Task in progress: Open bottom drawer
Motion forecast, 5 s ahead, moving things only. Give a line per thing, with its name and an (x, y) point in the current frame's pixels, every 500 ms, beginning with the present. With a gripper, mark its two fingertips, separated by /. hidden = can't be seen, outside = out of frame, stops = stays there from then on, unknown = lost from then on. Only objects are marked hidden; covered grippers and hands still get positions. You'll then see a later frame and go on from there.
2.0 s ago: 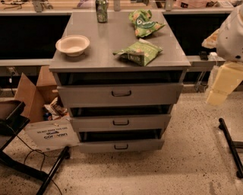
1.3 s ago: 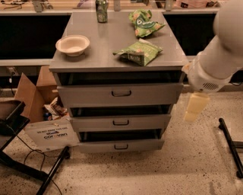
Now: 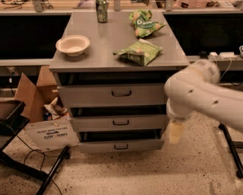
gray drawer with black handle: (121, 142) (121, 142) (121, 142) (121, 142) (121, 142) (121, 142) (121, 142) (121, 143) (121, 148) (121, 152) (121, 153)
robot gripper with yellow fingers: (174, 143)/(170, 101) (163, 154)/(161, 118) (159, 159)/(157, 127) (155, 163)/(154, 132) (150, 165)/(149, 136) (144, 165)/(145, 138) (141, 163)/(141, 138) (140, 161)/(140, 143) (144, 163)/(144, 154) (147, 165)/(147, 161) (148, 167)/(148, 163)

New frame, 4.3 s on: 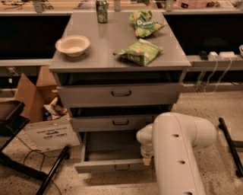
robot gripper with yellow fingers: (147, 165)/(146, 160) (148, 166)/(147, 162) (148, 168)/(148, 163) (149, 169)/(148, 165) (150, 170)/(150, 166) (152, 170)/(152, 166) (153, 170)/(153, 166) (150, 171)/(150, 161) (148, 179)/(150, 155) (148, 182)/(150, 156) (152, 182)/(152, 168)

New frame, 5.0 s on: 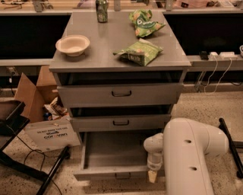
gray drawer with black handle: (122, 156) (122, 160) (122, 161) (122, 161) (122, 161) (122, 161) (122, 161) (122, 161) (122, 161) (122, 163) (123, 167)
robot gripper with yellow fingers: (152, 182)/(152, 168) (162, 184)/(161, 179) (180, 193)/(179, 188) (171, 193)/(171, 184) (155, 193)/(155, 179) (145, 193)/(146, 175) (141, 193)/(142, 173) (143, 193)/(144, 175) (145, 193)/(145, 178) (148, 193)/(148, 188) (149, 193)/(149, 193)

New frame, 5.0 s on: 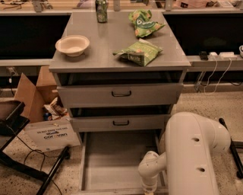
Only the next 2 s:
robot gripper with yellow fingers: (149, 193)/(149, 193) (149, 193)/(149, 193) (150, 193)/(149, 193) (152, 193)/(152, 193) (155, 193)/(154, 193)

